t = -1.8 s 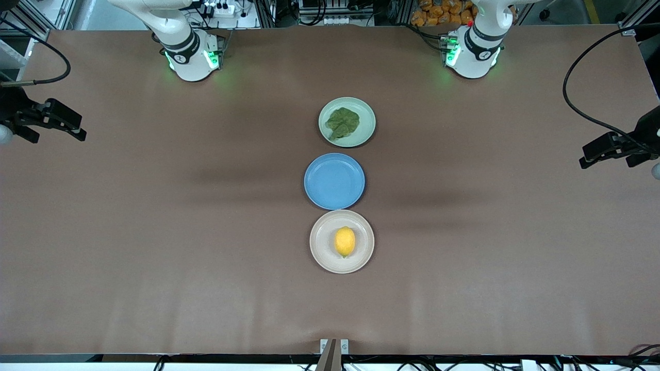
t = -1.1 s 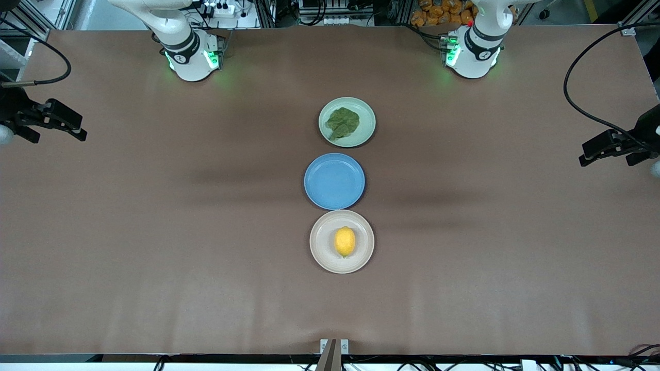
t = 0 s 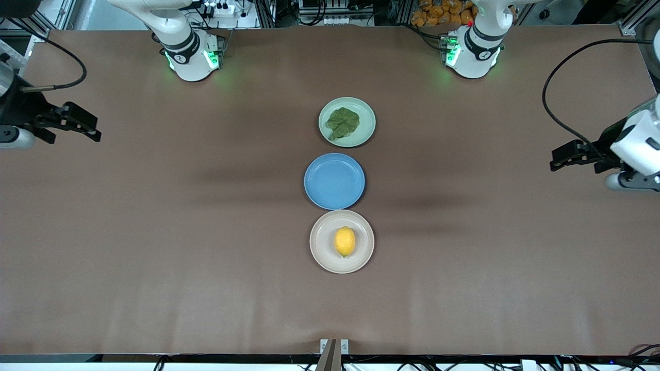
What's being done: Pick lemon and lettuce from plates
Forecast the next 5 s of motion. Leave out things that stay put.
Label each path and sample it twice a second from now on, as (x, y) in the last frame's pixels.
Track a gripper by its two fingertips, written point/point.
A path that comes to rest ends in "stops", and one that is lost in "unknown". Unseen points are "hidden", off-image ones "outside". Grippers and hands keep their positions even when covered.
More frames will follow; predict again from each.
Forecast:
robot's left gripper: (553, 168)/(593, 169) (509, 175)/(547, 177) (449, 192)/(484, 195) (401, 211)/(432, 214) (368, 223)/(398, 225) (342, 226)/(370, 229) (334, 231)/(361, 232) (333, 233)/(360, 233) (333, 236)/(359, 236) (334, 237)/(359, 237) (338, 240)/(355, 240)
robot's right gripper: (55, 139)/(98, 138) (83, 136)/(123, 137) (126, 138)/(166, 137) (189, 130)/(226, 133) (244, 122)/(277, 130) (266, 113)/(296, 123) (288, 110)/(316, 122) (307, 102)/(332, 116) (326, 106)/(348, 121) (329, 114)/(350, 128) (332, 118)/(353, 131)

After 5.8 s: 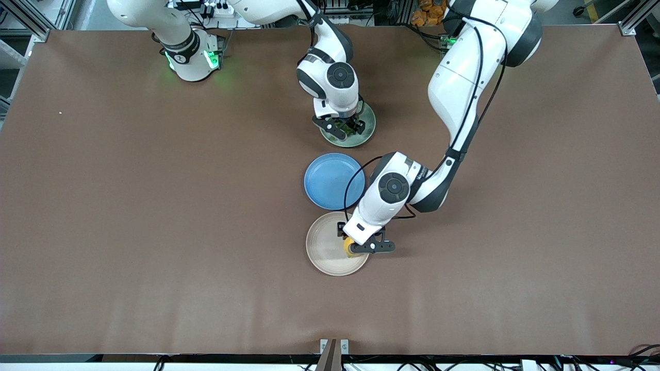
yellow lemon: (354, 243) (379, 242) (404, 240) (432, 239) (465, 240) (481, 242) (477, 234) (478, 228) stops
green lettuce leaf: (345, 124) (347, 123) (348, 123) (348, 123) (342, 124) (317, 152) (282, 176) (225, 193) (168, 209) (159, 213) (156, 215)
robot's left gripper: (343, 237)/(360, 236) (351, 232)/(369, 231) (380, 228)/(399, 227) (424, 228)/(444, 225) (454, 231)/(474, 227) (470, 231)/(489, 226) (464, 227)/(483, 222) (469, 226)/(487, 222) (466, 227)/(491, 222) (468, 229)/(496, 223) (478, 227)/(508, 221)
robot's right gripper: (337, 120)/(356, 132) (348, 127)/(352, 129) (352, 128)/(354, 130) (351, 126)/(353, 127) (343, 126)/(345, 127) (317, 153)/(319, 154) (283, 178)/(285, 179) (233, 201)/(235, 202) (174, 211)/(176, 211) (142, 211)/(146, 212) (128, 212)/(145, 215)

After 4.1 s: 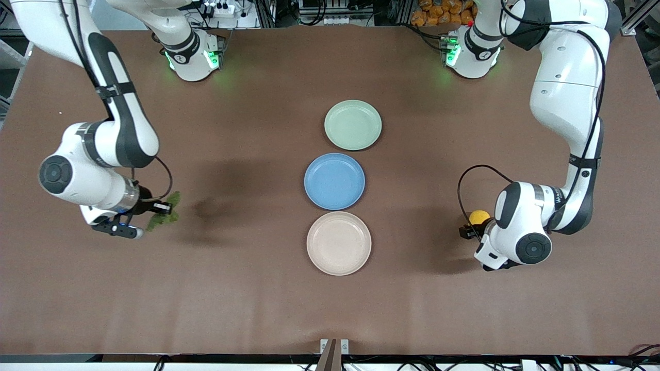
robot's left gripper: (466, 227)/(492, 222) (468, 229)/(497, 222) (479, 227)/(509, 222) (502, 226)/(535, 220) (513, 217)/(550, 214) (538, 200)/(578, 200) (540, 189)/(581, 187) (544, 165)/(588, 165) (547, 151)/(592, 151) (537, 160)/(579, 160) (540, 163)/(583, 163)
robot's right gripper: (168, 210)/(171, 211) (141, 211)/(146, 212) (126, 212)/(145, 216) (124, 205)/(150, 209) (135, 180)/(163, 181) (122, 169)/(152, 171) (72, 163)/(108, 165) (27, 138)/(69, 140) (26, 134)/(69, 136) stops

